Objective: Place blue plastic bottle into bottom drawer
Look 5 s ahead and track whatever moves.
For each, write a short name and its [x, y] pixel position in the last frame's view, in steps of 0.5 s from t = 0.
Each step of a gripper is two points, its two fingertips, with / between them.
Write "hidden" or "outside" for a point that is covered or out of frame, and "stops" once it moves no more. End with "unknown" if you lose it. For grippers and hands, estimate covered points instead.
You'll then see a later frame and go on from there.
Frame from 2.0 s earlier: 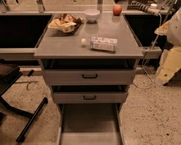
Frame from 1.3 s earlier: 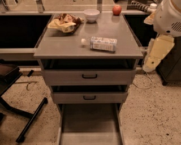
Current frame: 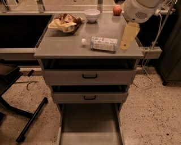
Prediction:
robot gripper with yellow fingers: [122, 51]/[121, 43] [115, 52]/[114, 44] [113, 52]/[112, 43] [109, 46]/[108, 39] [110, 45]/[109, 38] [111, 46]/[110, 38] [110, 47]/[109, 39] [106, 52]/[105, 41] [103, 53]/[104, 42] [102, 52]/[103, 42] [101, 51]/[102, 42]

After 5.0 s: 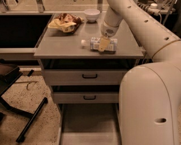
clear plastic water bottle with blue label: [100, 44] [100, 48] [100, 57] [98, 68] [98, 72] [97, 81] [97, 90] [95, 97] [96, 98] [96, 104] [94, 107]
robot gripper with yellow fingers: [101, 51]/[102, 42] [101, 55]/[102, 46] [101, 65]/[102, 54] [99, 77]/[100, 65] [99, 81]/[100, 70] [98, 90]/[100, 79] [96, 98]/[99, 88] [94, 105]/[98, 94] [94, 105]/[98, 95] [94, 110]/[98, 99] [92, 113]/[97, 101]

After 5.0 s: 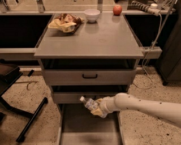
clear plastic water bottle with blue label: [94, 107] [95, 109] [96, 114] [96, 120] [96, 121] [94, 124] [91, 129] [91, 130] stops
robot gripper with yellow fingers: [92, 113]/[97, 101] [92, 115]/[98, 103] [94, 119]/[99, 108] [94, 125]/[99, 114] [94, 125]/[99, 115] [92, 129]/[97, 119] [89, 134]/[94, 124] [89, 134]/[94, 124] stops

